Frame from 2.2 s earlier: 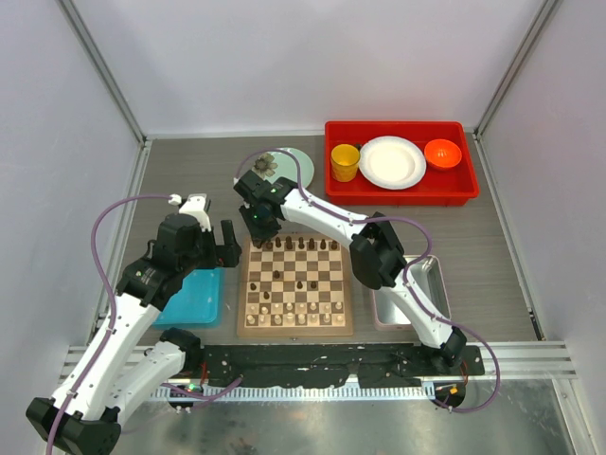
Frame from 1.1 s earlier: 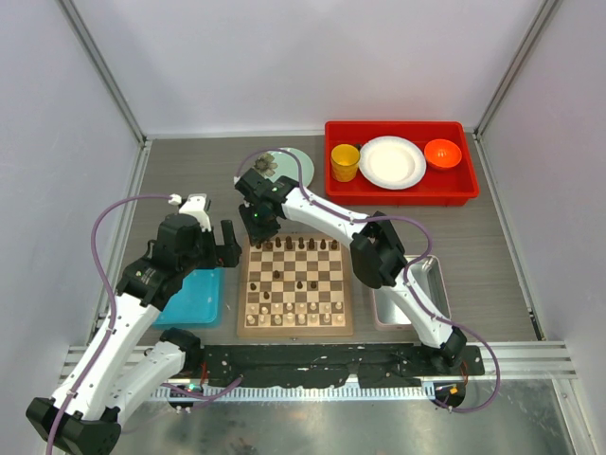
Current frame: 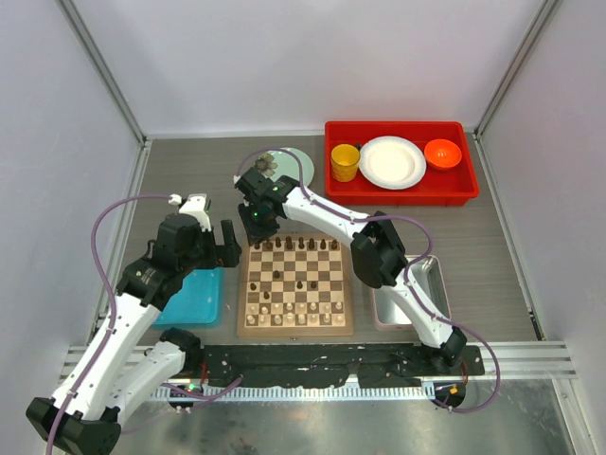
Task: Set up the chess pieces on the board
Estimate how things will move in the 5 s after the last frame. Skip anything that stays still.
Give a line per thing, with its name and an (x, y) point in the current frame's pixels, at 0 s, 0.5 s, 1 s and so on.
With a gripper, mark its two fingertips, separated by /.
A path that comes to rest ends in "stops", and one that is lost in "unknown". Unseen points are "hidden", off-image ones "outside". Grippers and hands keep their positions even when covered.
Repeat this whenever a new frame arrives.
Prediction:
robot's right gripper: (250, 245)/(258, 242) (251, 244)/(258, 242) (250, 230)/(258, 227) (267, 233)/(274, 230) (267, 237)/(273, 234) (261, 234)/(268, 232) (263, 235)/(270, 233) (264, 240)/(271, 239) stops

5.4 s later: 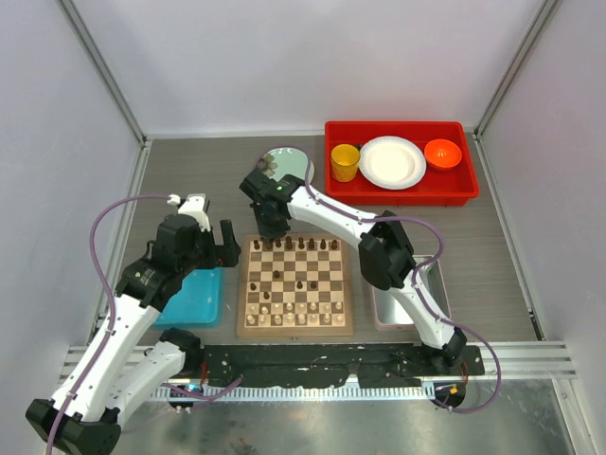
robot's right gripper: (265, 243)/(271, 242) (264, 243)/(270, 241) (263, 243)/(269, 242) (262, 244)/(268, 243) (264, 240)/(271, 238) (294, 221)/(301, 220) (397, 261)/(405, 263) (402, 271)/(411, 275) (400, 268)/(409, 272) (402, 270)/(408, 272) (406, 270)/(410, 272)

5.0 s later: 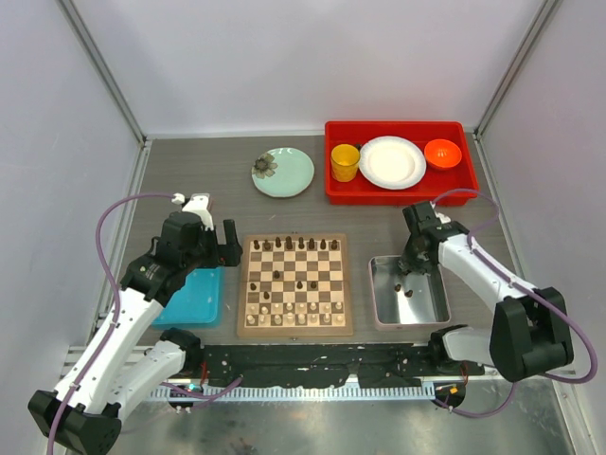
dark chess pawn: (403, 271) (397, 237) (337, 251) stops
robot's right gripper: (406, 269)/(410, 271) (395, 236)/(400, 238) (335, 249)/(340, 249) (334, 252)/(339, 252) (334, 251)/(338, 251) (333, 252)/(338, 251) (333, 253)/(338, 253) (332, 253)/(339, 253) (331, 252)/(342, 251) (373, 246)/(385, 249) (393, 284)/(405, 288)

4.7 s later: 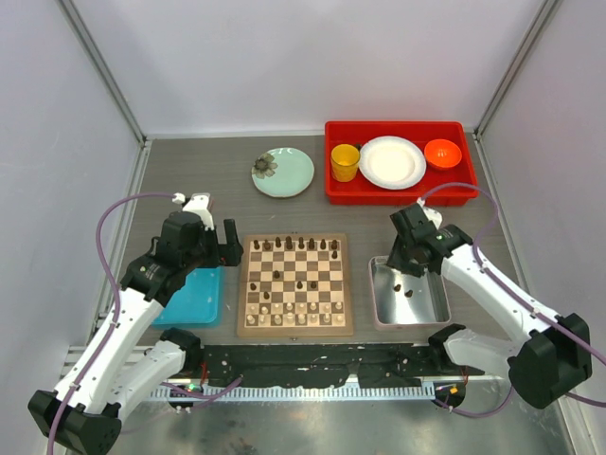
dark chess pawn: (398, 287) (398, 287) (398, 287) (399, 287) hidden (321, 250) (321, 253) stops
robot's right gripper: (391, 266)/(403, 271) (393, 286)/(405, 290) (397, 284)/(403, 286) (401, 280)/(406, 281) (343, 227)/(347, 227) (320, 247)/(324, 246) (320, 250)/(325, 250) stops

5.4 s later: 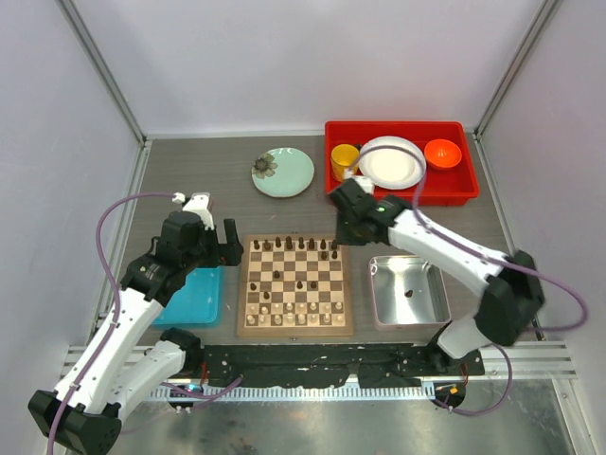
dark chess pawn: (409, 293) (409, 293) (409, 293) (409, 293) (407, 274) hidden (307, 266) stops
robot's left gripper: (208, 248)/(242, 248) (208, 249)/(242, 248) (209, 249)/(242, 248) (209, 249)/(242, 248) (209, 249)/(242, 248) (209, 249)/(242, 248) (209, 249)/(242, 248) (210, 249)/(243, 249) (227, 234)/(260, 234) (281, 247)/(309, 256) (297, 254)/(316, 260)
robot's right gripper: (342, 239)/(350, 240) (409, 285)/(420, 291) (408, 286)/(418, 293) (409, 288)/(414, 292) (411, 273)/(412, 274) (332, 237)/(334, 238) (308, 261)/(310, 261) (302, 265)/(311, 263) (321, 238)/(336, 238) (381, 244)/(395, 248) (386, 245)/(401, 250)

